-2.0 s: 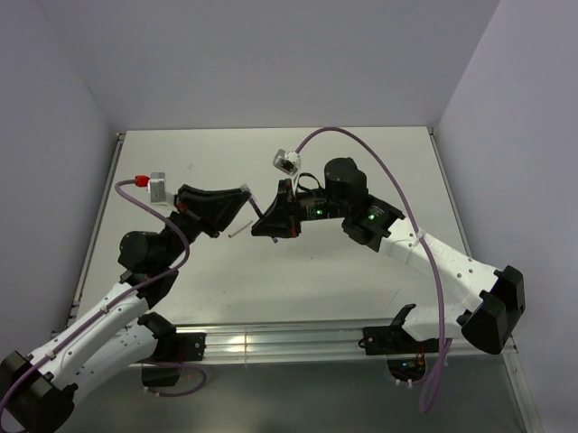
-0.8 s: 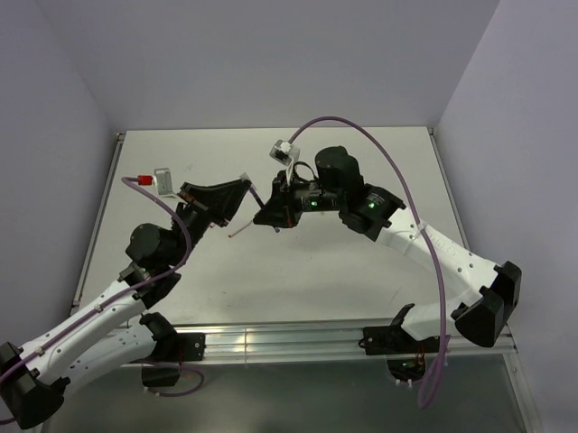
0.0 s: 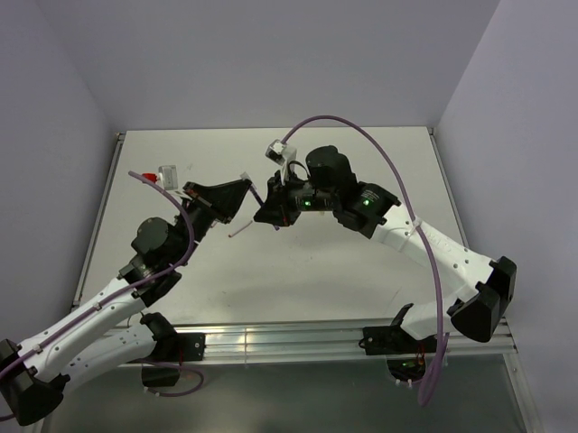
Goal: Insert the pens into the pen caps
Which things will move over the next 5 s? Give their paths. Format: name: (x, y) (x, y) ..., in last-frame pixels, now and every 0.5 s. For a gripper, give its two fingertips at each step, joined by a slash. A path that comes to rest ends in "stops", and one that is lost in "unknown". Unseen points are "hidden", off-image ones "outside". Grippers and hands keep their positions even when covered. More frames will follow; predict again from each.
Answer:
dark purple pen: (263, 204) (265, 196) (265, 179) (265, 171) (265, 169) (266, 175) (261, 187) (261, 188) (261, 189) (260, 188) (255, 186)
clear pen cap: (248, 180) (252, 171) (256, 151) (256, 142) (258, 141) (258, 147) (251, 160) (250, 161) (249, 161) (249, 161) (243, 160)
robot's left gripper: (251, 183)/(252, 183) (252, 183)/(253, 183) (268, 216)/(273, 217) (265, 219)/(272, 221) (260, 219)/(269, 221) (239, 202)/(250, 204) (240, 167)/(257, 168) (238, 161)/(254, 161) (251, 162)/(262, 163) (255, 161)/(257, 162) (251, 162)/(252, 162)
robot's right gripper: (255, 214)/(255, 213) (255, 215)/(256, 214) (253, 185)/(254, 184) (252, 181)/(253, 180) (253, 179)/(254, 178) (254, 182)/(255, 181) (250, 198)/(251, 196) stops

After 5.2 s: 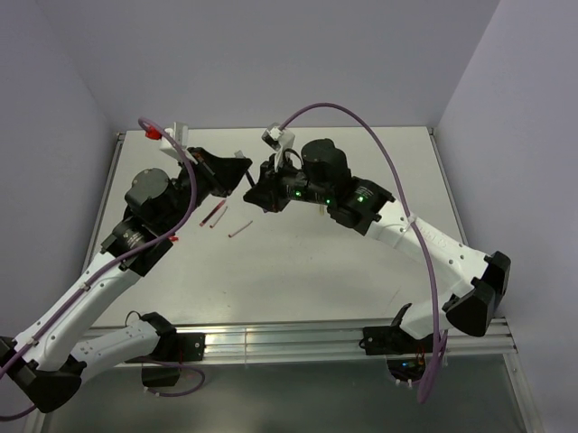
dark purple pen: (254, 186) (252, 183) (249, 187) (251, 190) (256, 192) (270, 185) (284, 178) (294, 184) (298, 197) stops
clear pen cap: (241, 160) (237, 157) (235, 161) (238, 163) (244, 164) (261, 159) (278, 154) (286, 155) hidden (293, 185) (293, 185)
robot's left gripper: (249, 160)/(250, 160) (245, 159)/(246, 159) (242, 162)/(243, 162) (251, 167)/(252, 168) (251, 166)/(254, 168) (232, 171)/(245, 176) (210, 178)/(226, 179) (207, 191)/(225, 192) (210, 194)/(228, 196) (212, 194)/(231, 196) (219, 194)/(237, 194)
robot's right gripper: (245, 195)/(246, 194) (245, 193)/(247, 192) (242, 196)/(243, 195) (245, 204)/(245, 203) (245, 204)/(245, 203) (258, 189)/(259, 188) (276, 181)/(277, 181) (289, 192)/(291, 192) (298, 203)/(299, 203) (297, 203)/(302, 203) (297, 204)/(305, 204)

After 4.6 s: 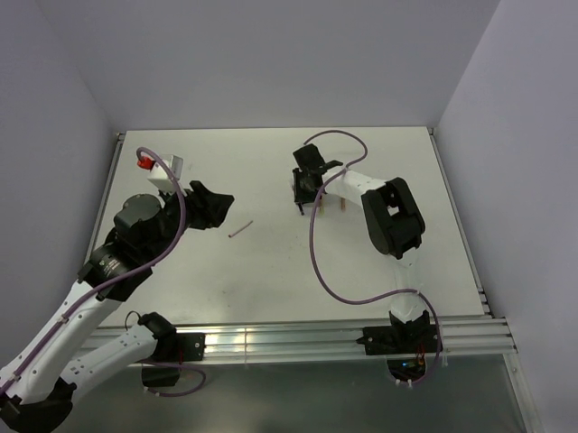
white pen with red ends: (240, 229) (240, 229) (240, 229) (240, 229) (240, 229) (240, 229) (242, 228) (244, 228) (242, 221) (241, 204) (242, 201)
robot's left gripper: (213, 194)/(231, 195) (222, 196)/(240, 195) (224, 210)/(243, 213) (237, 211)/(252, 217) (238, 216)/(251, 221) (241, 219)/(251, 223) (248, 219)/(248, 219) (247, 219)/(247, 219) (243, 210)/(243, 210) (238, 188)/(238, 188) (236, 183)/(236, 183)
robot's right gripper: (297, 203)/(303, 203) (297, 203)/(305, 203) (297, 183)/(305, 182) (312, 181)/(321, 181) (319, 174)/(328, 175) (319, 175)/(328, 176) (319, 176)/(327, 177) (315, 177)/(323, 178) (299, 181)/(306, 181) (273, 198)/(280, 196) (252, 208)/(261, 206)

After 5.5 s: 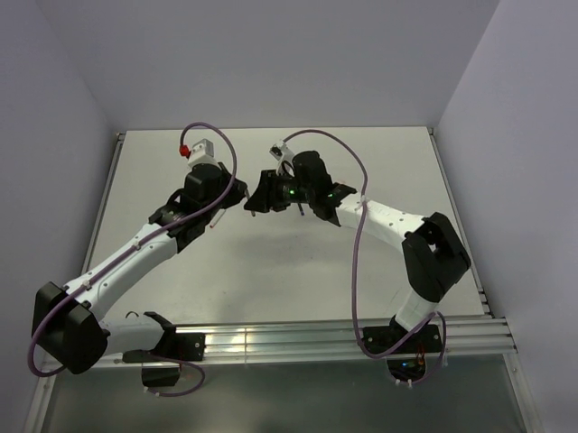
white pen with red ends: (249, 200) (253, 199) (253, 199) (264, 195) (282, 185) (287, 184) (288, 184) (288, 183) (289, 183) (289, 183) (281, 184)
red pen cap: hidden hidden hidden hidden (188, 210) (188, 210) (188, 210) (188, 210) (188, 210) (189, 210) (191, 181)
robot's left gripper: (244, 184)/(244, 184) (247, 183)/(247, 183) (244, 184)/(250, 182) (223, 182)/(238, 175) (182, 182)/(198, 175) (178, 199)/(193, 194) (180, 203)/(193, 200) (181, 209)/(193, 206) (184, 211)/(193, 208) (189, 209)/(189, 209) (188, 185)/(188, 185)
robot's right gripper: (244, 207)/(253, 206) (244, 207)/(246, 206) (246, 206)/(247, 206) (256, 205)/(257, 205) (278, 189)/(279, 189) stops

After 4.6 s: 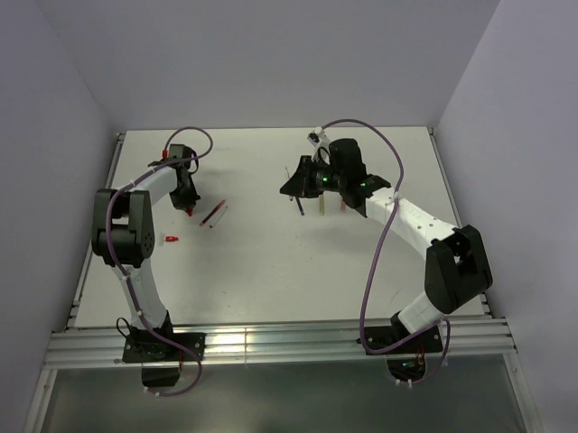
white pen with red ends: (289, 183) (278, 185) (246, 195) (245, 191) (245, 191) (245, 190) (246, 190) (247, 190) (247, 189) stops
red pen cap: (190, 210) (191, 170) (210, 150) (222, 154) (229, 158) (235, 162) (237, 164) (239, 164) (239, 164) (241, 164) (245, 168)
robot's left gripper: (189, 209)/(189, 209) (191, 165)/(191, 165) (209, 145)/(209, 145) (221, 151)/(221, 151) (230, 156)/(230, 156) (236, 159)/(236, 159) (238, 160)/(238, 160) (238, 160)/(238, 160) (238, 159)/(238, 159) (240, 160)/(240, 160) (245, 165)/(245, 165)
robot's right gripper: (281, 190)/(282, 190) (270, 193)/(271, 193) (237, 205)/(237, 204) (235, 201)/(236, 201) (236, 201)/(236, 200) (236, 200)/(237, 200) (237, 200)/(238, 199) (238, 201)/(239, 201) (239, 200)/(239, 199) (239, 198)/(239, 198) (243, 196)/(244, 196)

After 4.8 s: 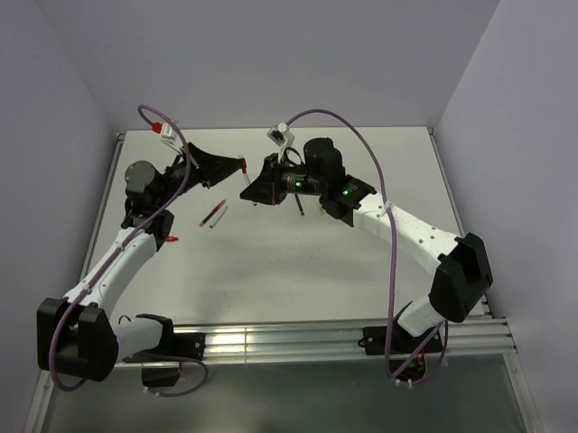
white pen with red ends: (249, 187) (256, 196) (259, 201) (263, 206) (266, 209) (268, 210) (267, 208) (271, 192) (281, 167) (278, 170) (275, 173)
red pen cap: (243, 165) (248, 175) (253, 181) (257, 187) (259, 191) (260, 193) (258, 190) (264, 172) (277, 144) (274, 146) (269, 149)
robot's left gripper: (243, 162)/(243, 162) (248, 172)/(248, 172) (254, 184)/(254, 184) (259, 187)/(259, 187) (261, 191)/(261, 191) (262, 193)/(262, 193) (260, 191)/(260, 191) (258, 184)/(259, 184) (263, 187)/(270, 193) (259, 140)/(275, 151) (265, 136)/(280, 146)
robot's right gripper: (241, 195)/(241, 194) (246, 202)/(247, 201) (251, 212)/(252, 211) (253, 214)/(253, 213) (256, 215)/(257, 214) (260, 217)/(260, 216) (259, 215)/(259, 214) (258, 210)/(258, 209) (270, 172)/(271, 171) (265, 179)/(265, 178) (263, 182)/(263, 181)

